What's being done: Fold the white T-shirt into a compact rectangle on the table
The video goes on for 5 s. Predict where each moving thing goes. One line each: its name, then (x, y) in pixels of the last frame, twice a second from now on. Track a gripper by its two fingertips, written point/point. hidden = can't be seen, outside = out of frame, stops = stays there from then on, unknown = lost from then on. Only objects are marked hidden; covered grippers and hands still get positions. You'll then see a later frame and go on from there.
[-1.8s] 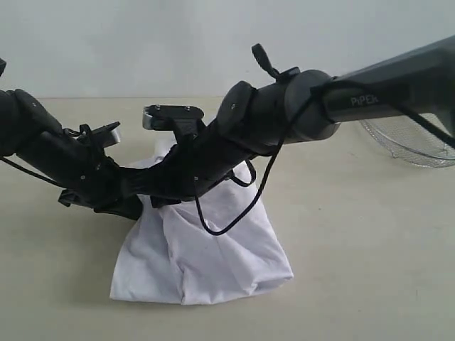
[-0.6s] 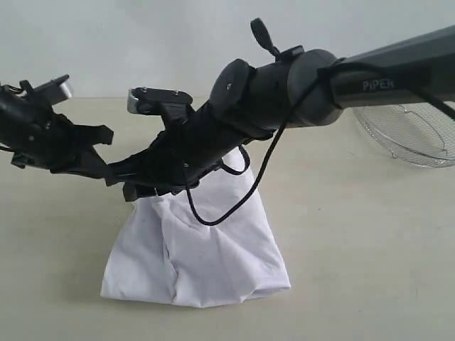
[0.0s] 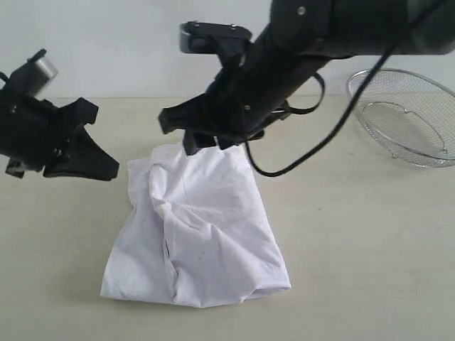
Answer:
white T-shirt: (197, 227) (197, 227) (197, 227) (197, 227) (197, 227) (197, 227) (197, 226) (199, 225) (195, 223) (189, 223) (181, 223)
robot's left gripper: (117, 175)/(119, 173) (139, 190)/(153, 176) (144, 228)/(173, 201) (163, 250)/(194, 224) (168, 254)/(197, 226) (171, 245)/(199, 217) (184, 240)/(195, 227) (195, 214)/(198, 210) (191, 198)/(193, 195) (172, 201)/(175, 198) (149, 204)/(152, 202)
robot's right gripper: (180, 151)/(213, 146) (256, 177)/(289, 170) (259, 171)/(291, 165) (258, 166)/(290, 161) (257, 163)/(290, 157) (257, 162)/(289, 156) stops

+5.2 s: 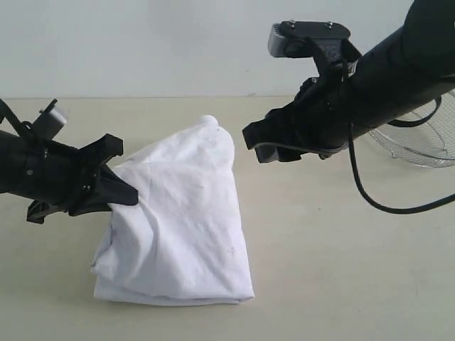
robot's left gripper: (134, 203)/(137, 200) (122, 218)/(126, 215) (99, 194)/(130, 180) (136, 177)/(138, 175) (136, 213)/(139, 212) (150, 190)/(152, 189) (133, 216)/(136, 215) (121, 258)/(123, 257) (133, 226)/(135, 225) (134, 230)/(136, 229) (134, 230)/(136, 229)
robot's right gripper: (256, 158)/(288, 152) (254, 155)/(286, 149) (242, 178)/(273, 174) (217, 244)/(217, 244) (219, 250)/(219, 250) (215, 254)/(215, 254) (200, 268)/(200, 268) (198, 261)/(198, 261) (181, 174)/(181, 174) (179, 155)/(180, 155) (192, 211)/(192, 211)

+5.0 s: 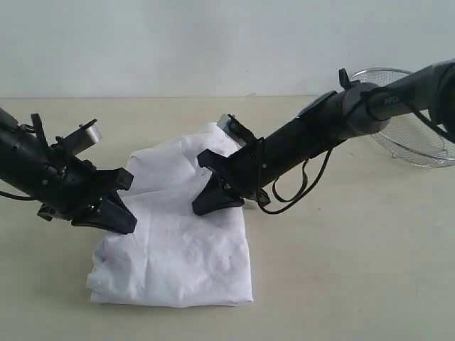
white T-shirt: (175, 225) (175, 225) (175, 225) (173, 225) (162, 221) (163, 210) (155, 183) (144, 161) (137, 146) (136, 144) (140, 146)
robot's left gripper: (134, 230)/(136, 229) (133, 217)/(135, 216) (133, 216)/(135, 215) (133, 217)/(135, 216) (133, 216)/(135, 216) (124, 198)/(127, 197) (96, 135)/(98, 134) (86, 113)/(89, 112) (85, 112)/(88, 111) (85, 111)/(88, 110) (87, 115)/(89, 115)
robot's right gripper: (192, 211)/(192, 211) (208, 157)/(219, 165) (243, 200)/(265, 216) (216, 216)/(237, 231) (200, 213)/(210, 222) (205, 210)/(207, 212) (194, 183)/(196, 184) (178, 144)/(180, 145) (169, 140)/(170, 141) (168, 130)/(173, 135) (170, 129)/(188, 145)

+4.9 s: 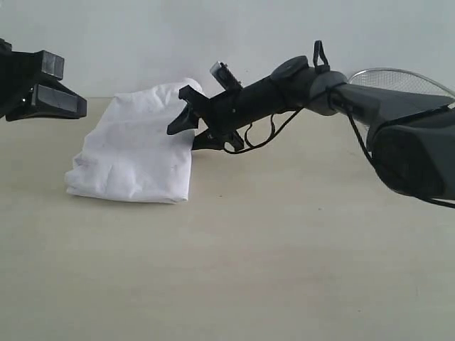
robot's left gripper: (85, 111)/(88, 110) (118, 119)/(120, 118) (144, 133)/(146, 132) (146, 149)/(148, 149) (136, 161)/(138, 161) (115, 170)/(117, 170) (105, 150)/(107, 149) (69, 83)/(72, 82) (24, 94)/(27, 93) outside/(2, 83) outside
robot's right gripper: (165, 130)/(183, 146) (185, 109)/(202, 126) (229, 97)/(242, 112) (271, 53)/(271, 53) (290, 8)/(290, 8) (302, 26)/(302, 26) (317, 8)/(318, 9) (358, 74)/(358, 74) (387, 168)/(388, 168) (388, 160)/(389, 160) (389, 159)/(389, 159)

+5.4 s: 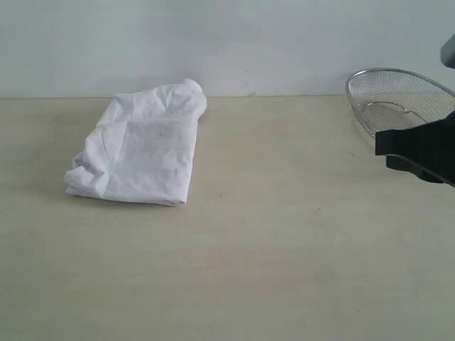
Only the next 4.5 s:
robot's right gripper: (389, 159)/(389, 159) (389, 159)/(389, 159) (389, 156)/(390, 156) (390, 155)/(390, 156) (435, 124)/(435, 124) outside outside outside stops

